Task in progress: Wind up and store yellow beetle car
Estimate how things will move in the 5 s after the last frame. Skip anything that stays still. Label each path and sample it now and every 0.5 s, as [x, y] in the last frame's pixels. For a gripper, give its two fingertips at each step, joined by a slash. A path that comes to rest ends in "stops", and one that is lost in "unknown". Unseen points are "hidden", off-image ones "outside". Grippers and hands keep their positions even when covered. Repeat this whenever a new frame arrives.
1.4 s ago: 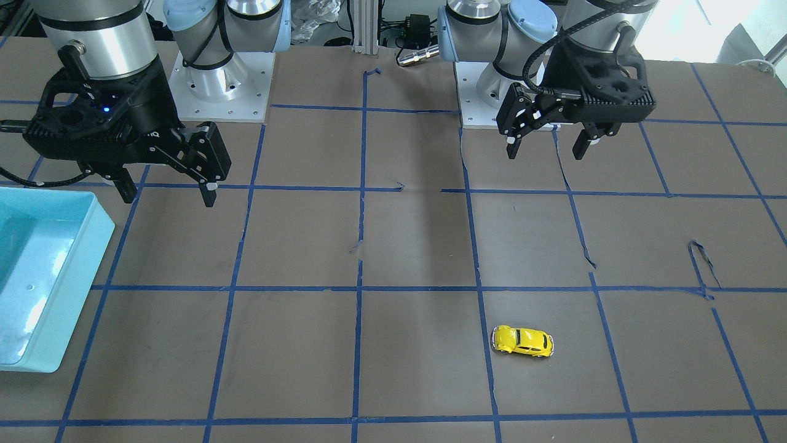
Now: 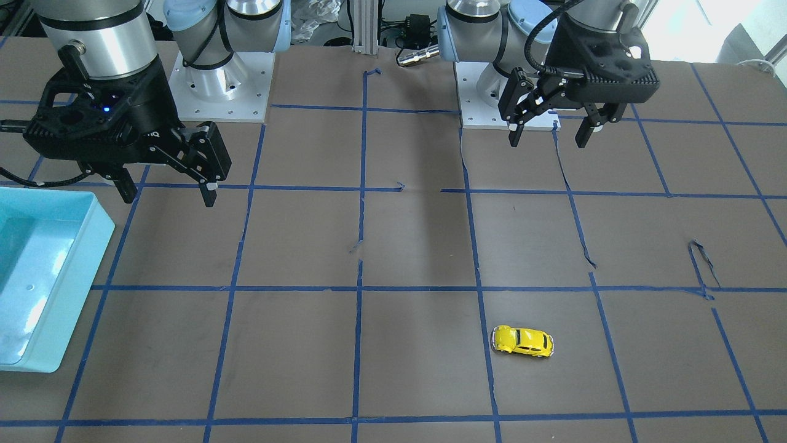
robot's left gripper: [575, 145]/[514, 144] [577, 145]/[517, 145] [578, 147]/[518, 147] [578, 146]/[517, 146] [575, 147]/[515, 146] [576, 150]/[516, 148] [583, 171]/[523, 156] [565, 238]/[520, 202] [542, 314]/[523, 266] [528, 347]/[524, 300] [532, 361]/[530, 315]

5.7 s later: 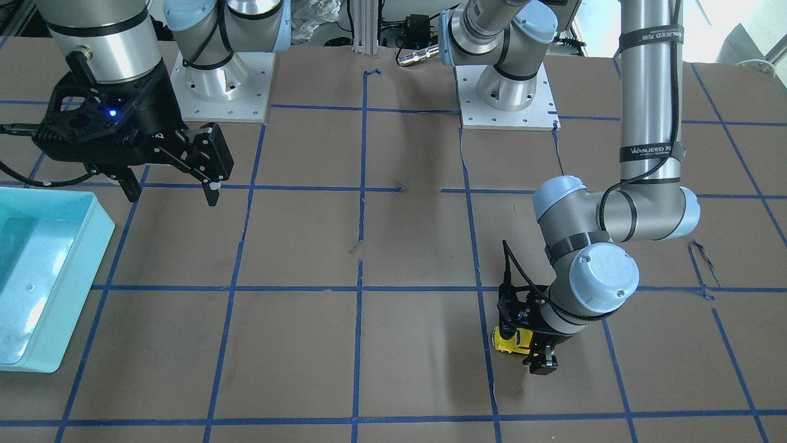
yellow beetle toy car: [523, 341] [523, 341] [523, 341] [523, 341] [535, 339] [553, 338] [572, 336] [555, 334] [534, 332] [499, 329] [332, 319]
robot's left gripper: [527, 362]/[524, 321] [524, 358]/[521, 324] [526, 355]/[523, 325] [525, 350]/[523, 329] [534, 349]/[531, 328] [551, 347]/[547, 326] [574, 346]/[569, 325] [592, 344]/[586, 324] [599, 345]/[592, 321] [604, 350]/[594, 314] [590, 342]/[577, 305]

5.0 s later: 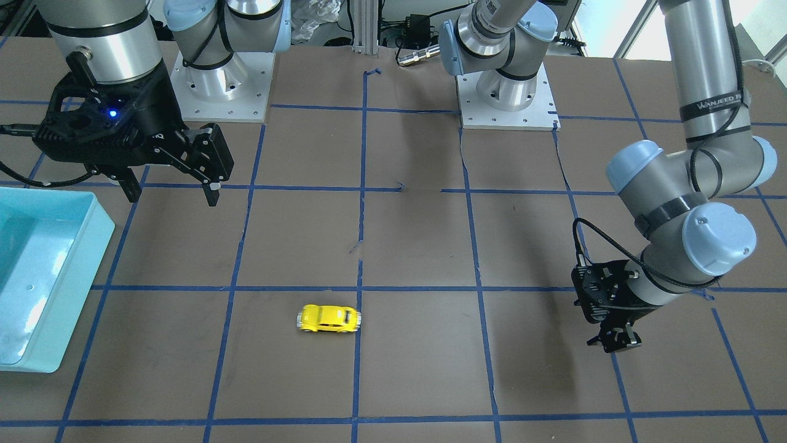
yellow beetle toy car: [328, 319] [259, 315] [189, 311] [120, 308] stops
robot's left gripper: [589, 341]/[576, 305] [544, 299]/[524, 262] [534, 244]/[503, 208] [550, 199]/[503, 173] [572, 178]/[513, 164] [581, 175]/[521, 166] stops
robot's right gripper: [211, 199]/[140, 195] [211, 199]/[140, 195] [211, 199]/[140, 195] [211, 199]/[139, 195] [198, 204]/[125, 206] [171, 210]/[101, 224] [134, 215]/[76, 246] [128, 239]/[84, 277] [119, 260]/[91, 303] [120, 270]/[95, 314] [123, 282]/[99, 324]

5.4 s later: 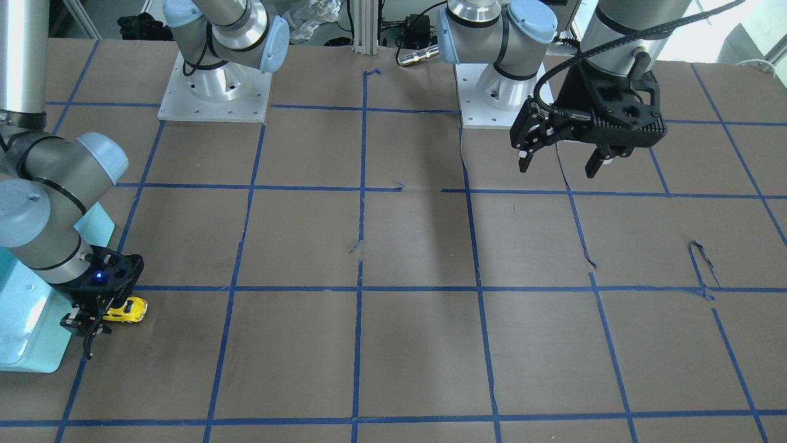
yellow beetle toy car: [116, 308] [118, 310] [120, 312] [109, 307] [76, 294] [28, 278] [4, 267] [14, 265] [24, 263] [27, 267] [29, 271]
robot's right gripper: [126, 290]/[105, 330] [125, 302]/[113, 323] [133, 305]/[121, 326] [120, 295]/[107, 318] [73, 286]/[56, 310] [20, 271]/[2, 295] [2, 254]/outside [19, 254]/[5, 275] [30, 256]/[18, 277] [34, 251]/[14, 280] [22, 242]/outside

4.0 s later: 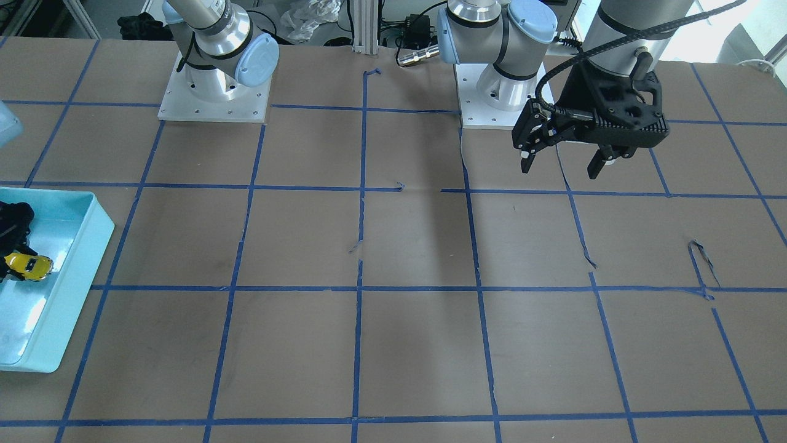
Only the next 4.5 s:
robot's right gripper: [30, 256]/[18, 277] [35, 248]/[12, 282] [20, 241]/outside [1, 215]/outside outside outside [47, 131]/outside [123, 136]/[58, 173] [170, 142]/[100, 168] [199, 154]/[129, 161]

